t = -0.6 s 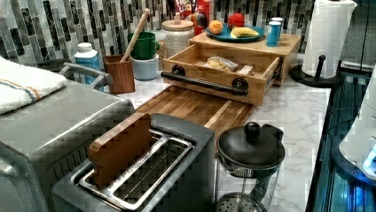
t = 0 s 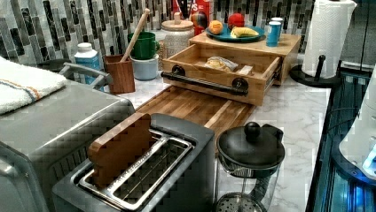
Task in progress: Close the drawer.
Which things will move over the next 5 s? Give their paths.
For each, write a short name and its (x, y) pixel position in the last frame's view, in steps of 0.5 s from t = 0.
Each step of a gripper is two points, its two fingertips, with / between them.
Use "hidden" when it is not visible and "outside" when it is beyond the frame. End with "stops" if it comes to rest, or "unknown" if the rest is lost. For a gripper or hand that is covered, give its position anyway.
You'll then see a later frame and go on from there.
wooden drawer with black handle: (221, 73) (221, 73) (221, 73) (221, 73) (221, 73) (221, 73) (221, 73) (221, 73) (224, 70) (229, 66) (236, 61)
black robot gripper: (184, 18)/(192, 14) (180, 24)/(193, 19) (176, 29)/(194, 24) (174, 39)/(185, 34) (172, 52)/(175, 50) (183, 77)/(185, 76) (194, 93)/(197, 91) (201, 98)/(204, 97) (204, 93)/(206, 91) (205, 84)/(207, 83) (212, 77)/(214, 76)

